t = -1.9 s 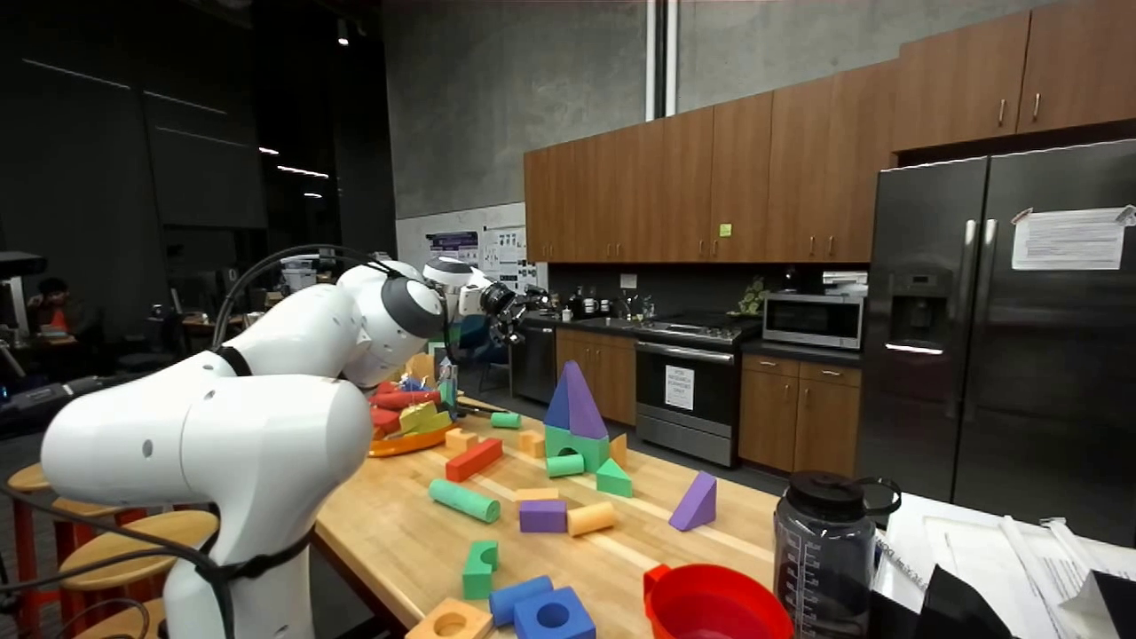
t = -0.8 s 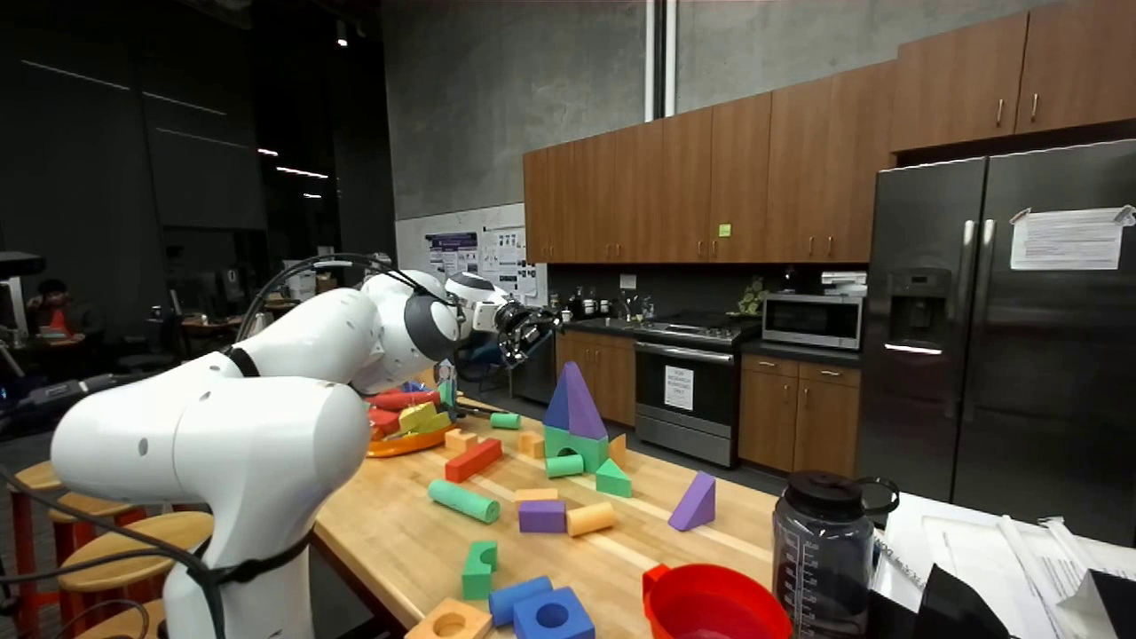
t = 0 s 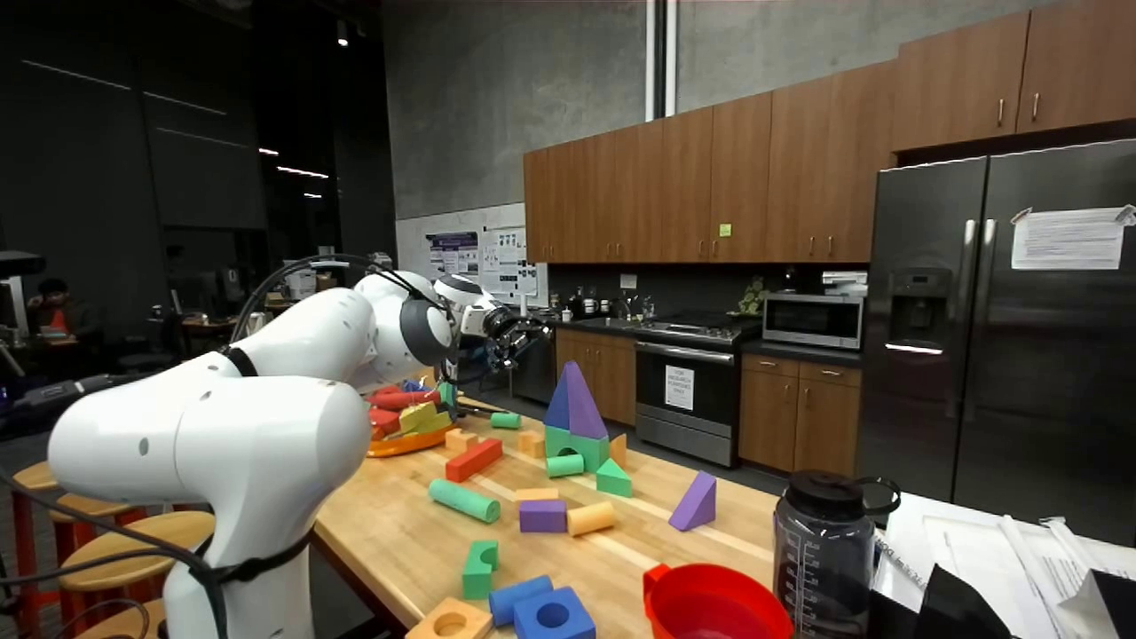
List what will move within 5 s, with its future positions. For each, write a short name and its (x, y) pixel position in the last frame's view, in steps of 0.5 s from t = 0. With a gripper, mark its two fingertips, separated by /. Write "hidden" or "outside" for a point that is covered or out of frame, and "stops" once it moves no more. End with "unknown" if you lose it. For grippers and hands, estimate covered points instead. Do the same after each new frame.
gripper: (521, 364)/(550, 339) (520, 366)/(550, 340) (524, 364)/(553, 338) (545, 352)/(570, 323) (552, 362)/(578, 333) (560, 369)/(586, 340) (565, 376)/(593, 349) (569, 369)/(599, 346) (543, 371)/(577, 359) (528, 368)/(561, 359) (541, 365)/(552, 362)

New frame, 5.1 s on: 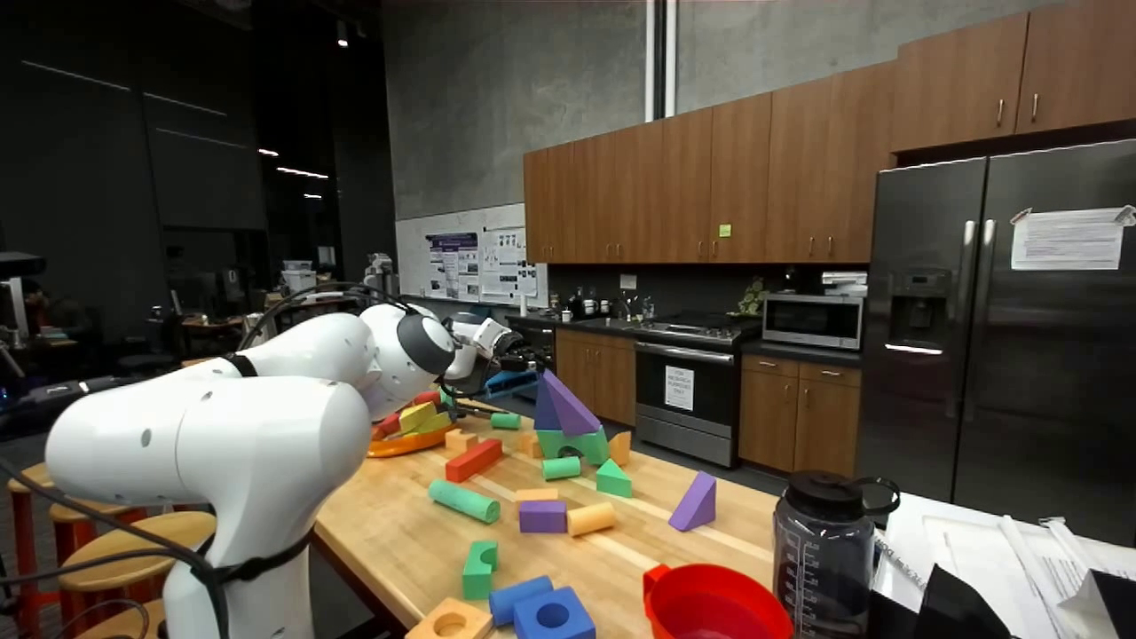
blue triangular block: (547, 406) (553, 394) (556, 381) (553, 358) (556, 324) (563, 396) hidden hidden hidden hidden hidden
long purple triangular block: (570, 408) (601, 442) (619, 461) stops
gripper: (544, 364)/(551, 362) (559, 350)/(559, 350) (565, 339)/(566, 338) (565, 331)/(565, 330) (580, 293)/(581, 292) (564, 293)/(564, 293) (541, 314)/(541, 314) (541, 329)/(549, 322) (544, 355)/(565, 340) (546, 387)/(577, 368) (532, 396)/(566, 384)

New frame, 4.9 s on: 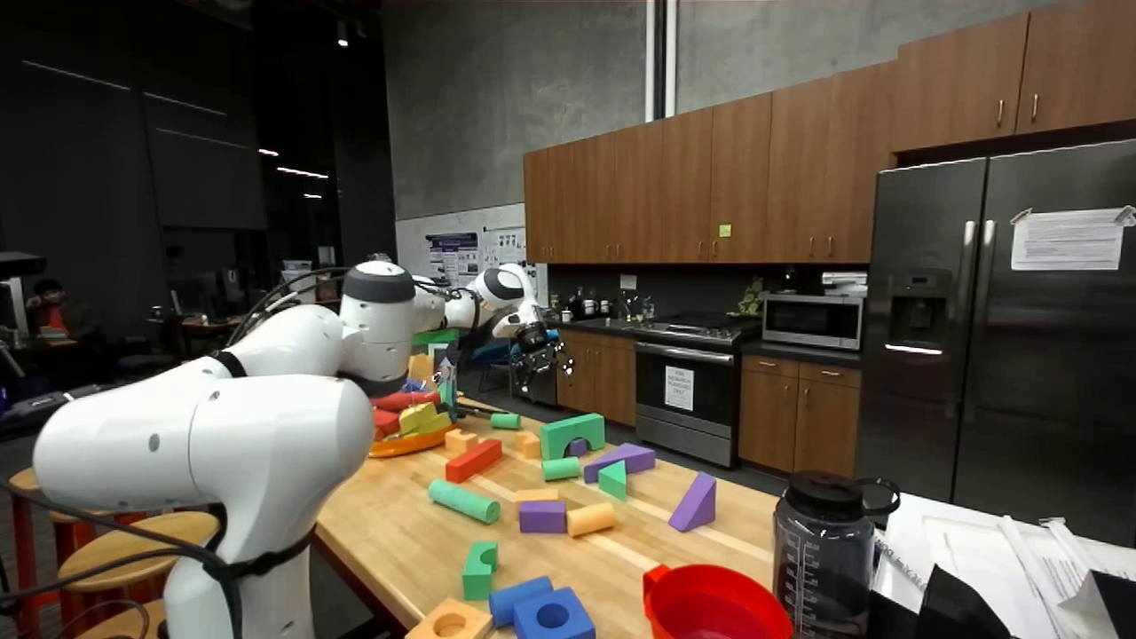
gripper: (535, 396)/(568, 382) (520, 400)/(554, 396) (533, 409)/(567, 407) (540, 409)/(573, 407) (543, 416)/(576, 415) (519, 424)/(552, 423) (522, 423)/(555, 422) (540, 424)/(572, 422) (533, 425)/(566, 423) stops

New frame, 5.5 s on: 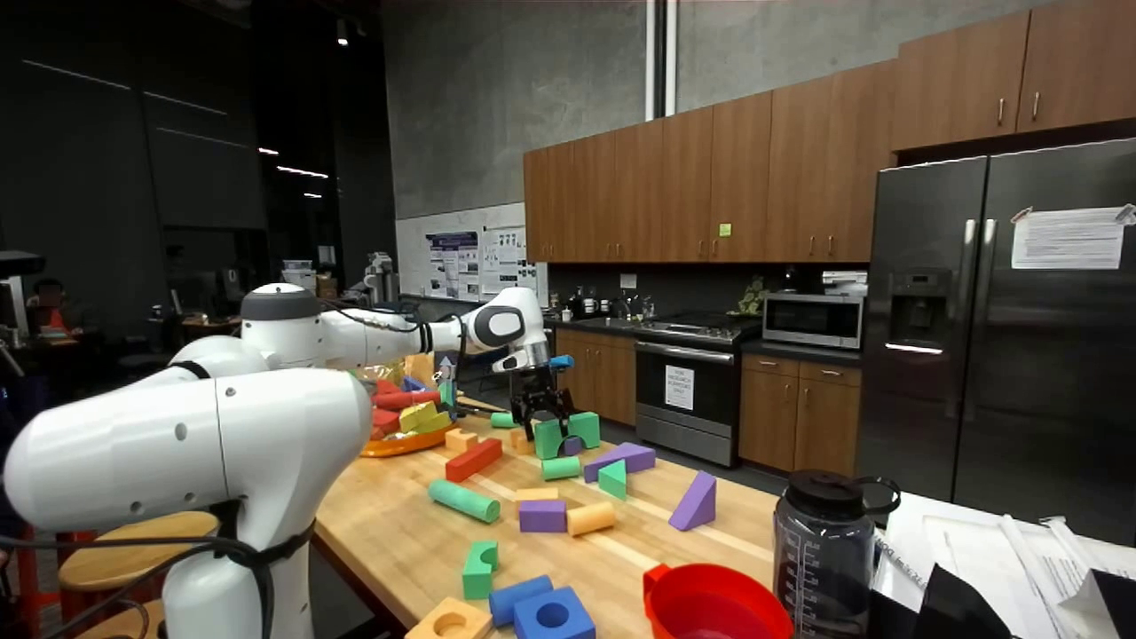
gripper: (532, 438)/(563, 434) (536, 451)/(562, 446) (539, 447)/(551, 445) (557, 436)/(557, 435) (560, 423)/(568, 421) (550, 420)/(568, 417) (539, 406)/(570, 404) (535, 409)/(565, 407) (528, 415)/(558, 411) (541, 421)/(570, 416) (552, 420)/(580, 414)

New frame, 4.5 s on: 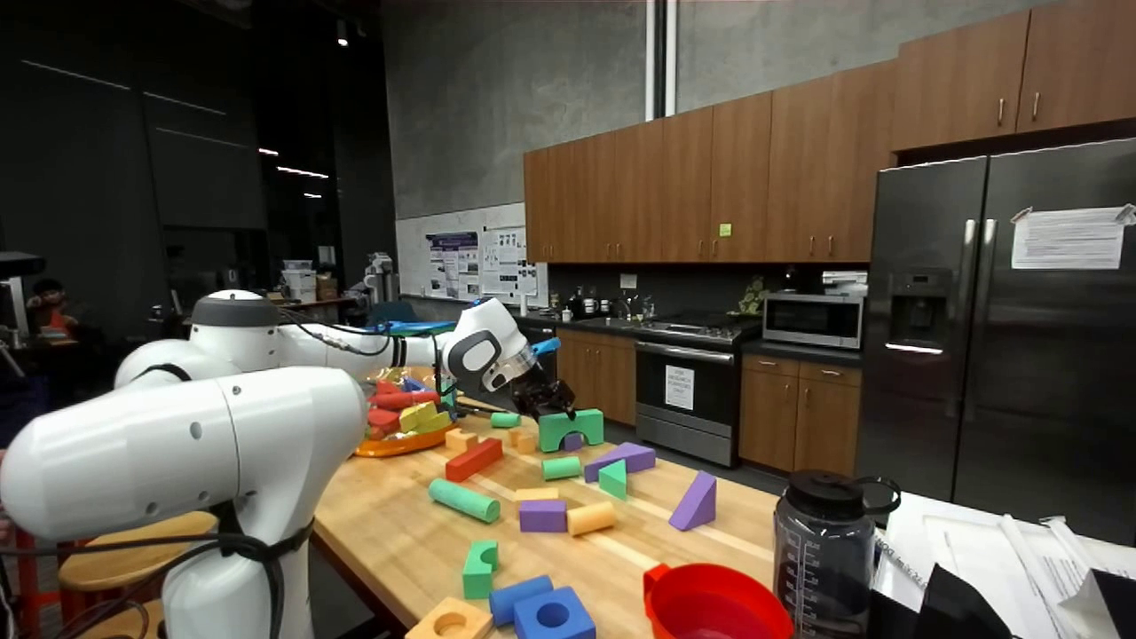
large green arch block: (572, 430) (573, 431) (564, 429) (570, 409) (577, 369) (545, 335) (509, 347) (503, 347) (491, 343) (479, 338) (461, 339)
gripper: (542, 421)/(571, 416) (552, 421)/(580, 414) (554, 438)/(575, 429) (569, 435)/(582, 425) (587, 384)/(598, 370) (549, 344)/(562, 331) (505, 356)/(518, 345) (509, 354)/(521, 345) (491, 345)/(501, 337) (485, 340)/(495, 332) (477, 333)/(486, 326)

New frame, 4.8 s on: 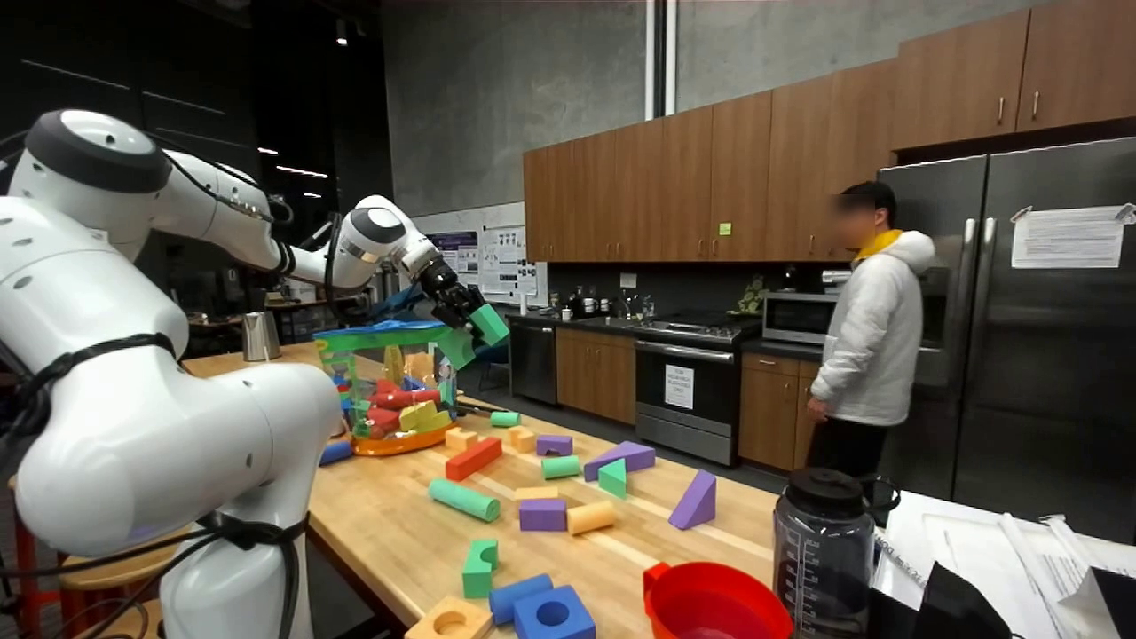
large green arch block: (472, 335) (444, 345) (419, 353) (431, 352) (459, 341) (472, 321) (454, 306) (414, 297) (380, 316) (367, 370) (367, 386)
gripper: (483, 336)/(492, 329) (462, 339)/(470, 333) (430, 354)/(439, 348) (434, 354)/(444, 349) (472, 346)/(483, 338) (479, 329)/(491, 319) (461, 308)/(475, 299) (419, 298)/(431, 288) (376, 316)/(388, 305) (388, 336)/(411, 314) (413, 315)/(438, 291)

